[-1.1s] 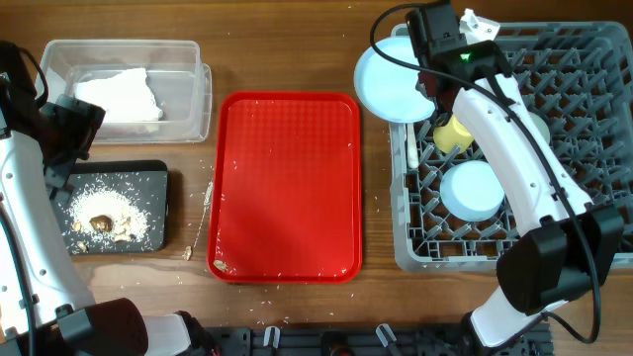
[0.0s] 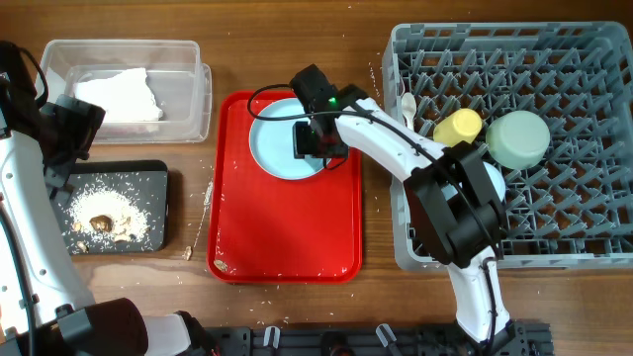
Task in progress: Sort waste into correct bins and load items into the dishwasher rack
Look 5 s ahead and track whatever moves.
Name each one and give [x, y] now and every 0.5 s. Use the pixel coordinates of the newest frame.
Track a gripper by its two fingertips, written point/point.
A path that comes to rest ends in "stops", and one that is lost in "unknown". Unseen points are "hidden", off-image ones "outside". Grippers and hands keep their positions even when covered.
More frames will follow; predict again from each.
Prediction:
light blue plate: [291, 138] [292, 138] [287, 140] [333, 114] [426, 63] hidden [451, 65] stops
robot's right gripper: [300, 152]/[324, 151] [312, 101]/[350, 103] [309, 139]/[332, 139] [343, 129]/[344, 129] [498, 55]/[498, 55] [504, 59]/[504, 60] [443, 64]/[478, 68] [429, 110]/[472, 119] [389, 154]/[449, 158] [371, 132]/[423, 113] [422, 170]/[474, 152]

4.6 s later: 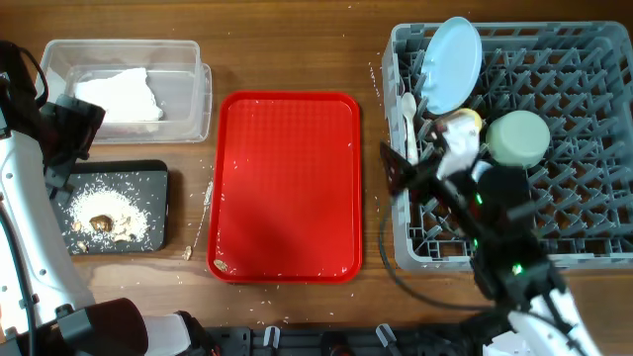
robot's left gripper: [71, 184]/[96, 129] [71, 184]/[95, 129] [71, 184]/[95, 129] [71, 184]/[95, 129] [71, 184]/[95, 129] [74, 192]/[99, 137] [152, 146]/[202, 125] [157, 193]/[207, 186] [162, 184]/[214, 184] [166, 189]/[216, 189] [166, 189]/[216, 189]
robot's right gripper: [383, 145]/[432, 124] [431, 172]/[484, 155] [448, 176]/[504, 166] [454, 183]/[509, 179] [458, 182]/[514, 179] stops

